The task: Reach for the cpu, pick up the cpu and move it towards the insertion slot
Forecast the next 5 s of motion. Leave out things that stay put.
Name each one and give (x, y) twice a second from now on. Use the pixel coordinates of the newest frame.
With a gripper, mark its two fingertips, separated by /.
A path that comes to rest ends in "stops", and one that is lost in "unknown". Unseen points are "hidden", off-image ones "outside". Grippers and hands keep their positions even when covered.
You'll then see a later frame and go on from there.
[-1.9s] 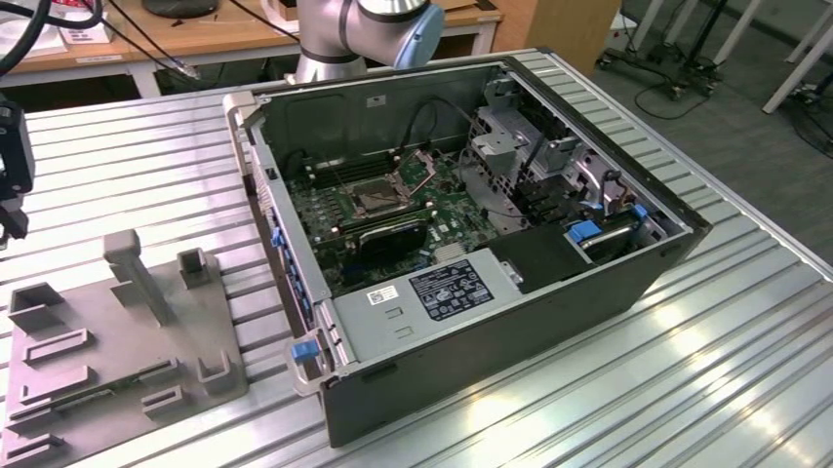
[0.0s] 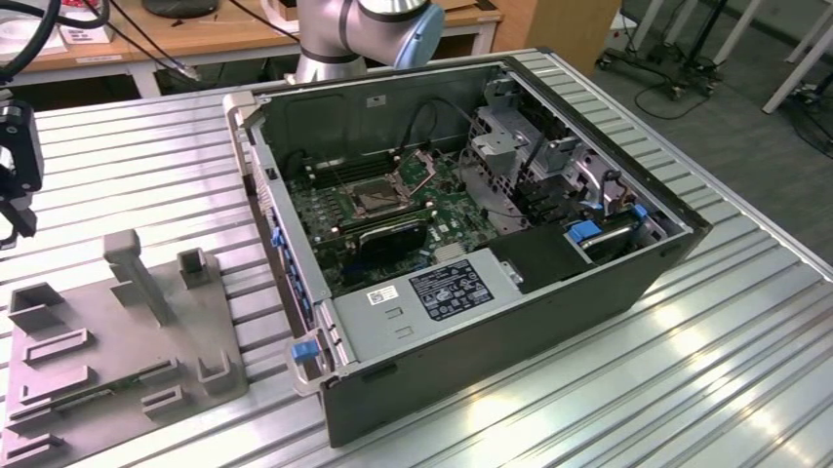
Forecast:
black two-finger gripper: (0, 255)/(29, 234) (0, 253)/(28, 233) (0, 252)/(27, 231) (0, 249)/(24, 228) (0, 248)/(25, 227) (0, 247)/(27, 226) (0, 246)/(29, 225) (0, 245)/(31, 224) (0, 244)/(35, 223) (0, 243)/(39, 222) (0, 241)/(43, 221)

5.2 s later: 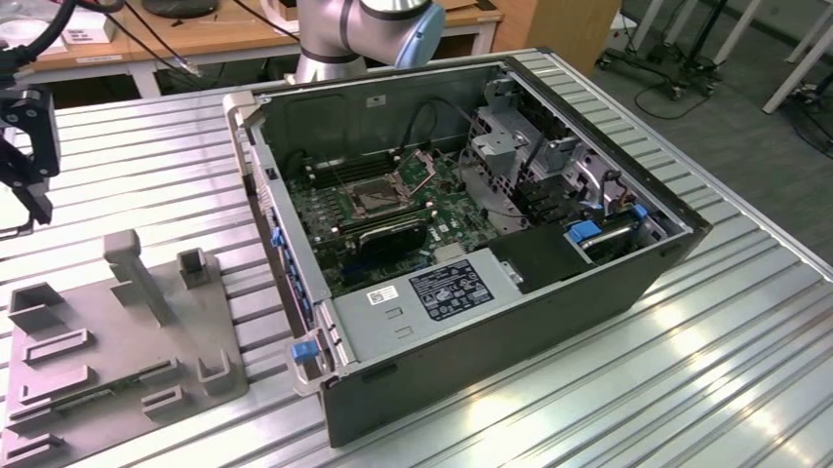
square silver CPU chip: (0, 217) (2, 216) (4, 215) (5, 214) (7, 214) (9, 214) (10, 213) (17, 212) (19, 211) (18, 210) (14, 204)
black two-finger gripper: (0, 241)/(44, 221) (0, 240)/(48, 220) (0, 239)/(50, 219) (0, 238)/(52, 218) (0, 237)/(54, 218) (0, 237)/(56, 218) (0, 237)/(57, 217) (0, 236)/(64, 216) (0, 235)/(66, 215) (0, 233)/(64, 214) (0, 228)/(61, 209)

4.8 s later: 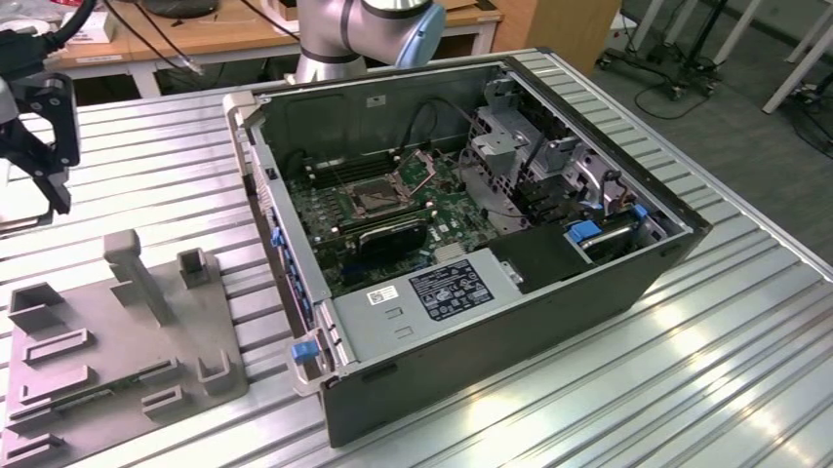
square silver CPU chip: (16, 207) (12, 201) (10, 198) (10, 198) (16, 196) (18, 196) (20, 196) (22, 195) (24, 195) stops
black two-finger gripper: (0, 230)/(62, 211) (0, 225)/(59, 206) (0, 222)/(58, 204) (0, 221)/(59, 203) (0, 220)/(63, 202) (0, 220)/(65, 202) (0, 219)/(67, 201) (0, 219)/(69, 200) (0, 218)/(71, 200) stops

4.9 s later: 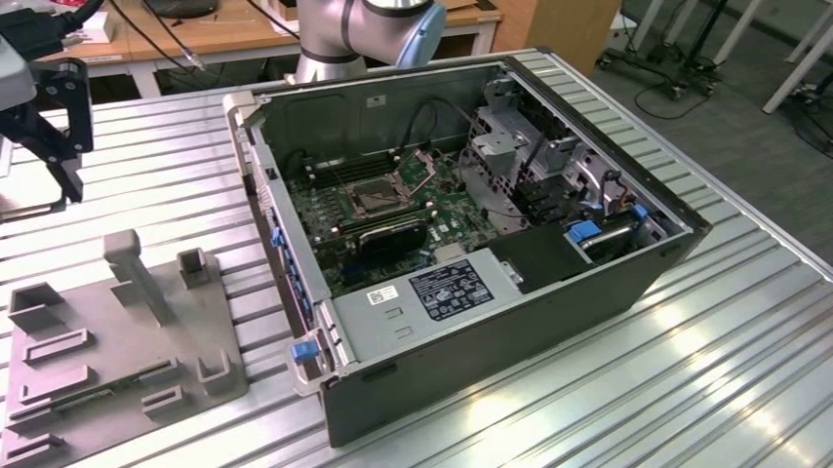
square silver CPU chip: (29, 194) (30, 194) (32, 194) (36, 193) (43, 191) (45, 191) (48, 191) (53, 190) (58, 189) stops
black two-finger gripper: (0, 217)/(75, 199) (0, 217)/(77, 199) (0, 216)/(79, 198) (1, 215)/(83, 197) (3, 213)/(88, 196) (4, 213)/(90, 196) (9, 213)/(95, 196) (14, 212)/(100, 195) (19, 211)/(103, 194) (22, 210)/(106, 194) (25, 209)/(109, 193)

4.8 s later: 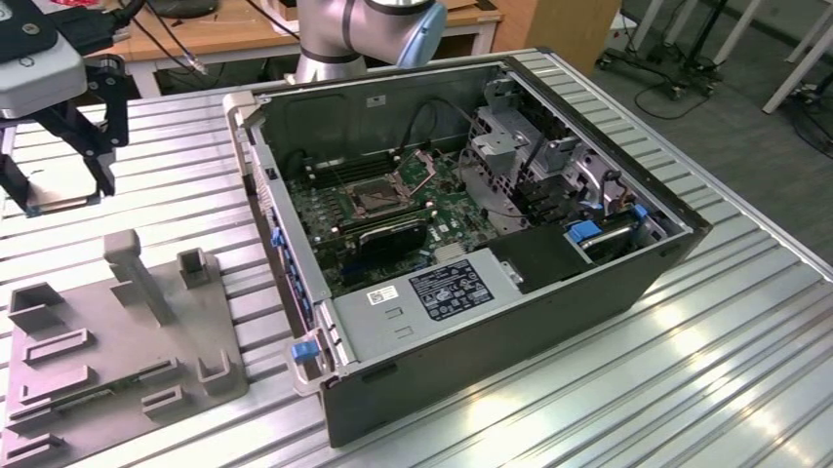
square silver CPU chip: (62, 189) (64, 188) (66, 187) (68, 187) (70, 186) (72, 186) (75, 185) (76, 185) stops
black two-finger gripper: (25, 209)/(108, 194) (26, 209)/(110, 193) (28, 209)/(111, 192) (31, 208)/(113, 192) (34, 208)/(116, 191) (36, 207)/(118, 191) (38, 207)/(119, 191) (40, 206)/(121, 190) (41, 206)/(122, 190) stops

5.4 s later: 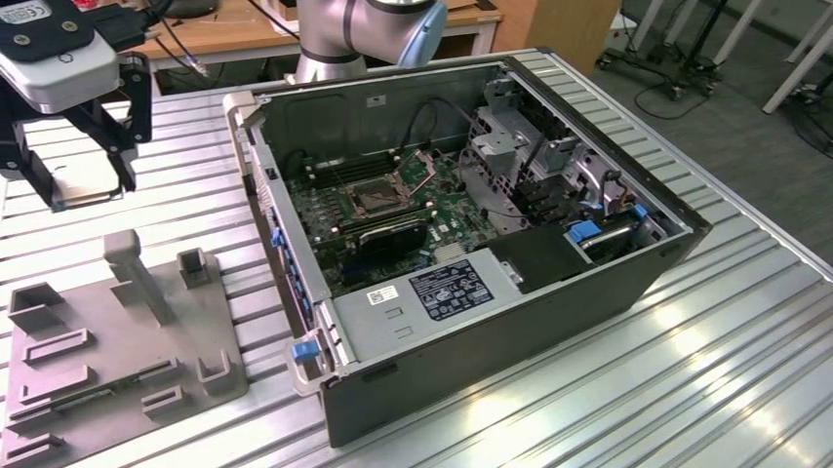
square silver CPU chip: (85, 183) (87, 183) (90, 183) (92, 182) (94, 181) (96, 181) (98, 181) (102, 180) (104, 179) stops
black two-finger gripper: (49, 204)/(129, 189) (52, 203)/(131, 189) (55, 203)/(133, 188) (57, 203)/(135, 187) (59, 202)/(137, 187) (61, 202)/(139, 187) (63, 201)/(141, 186) (66, 201)/(143, 185) (70, 200)/(147, 185) stops

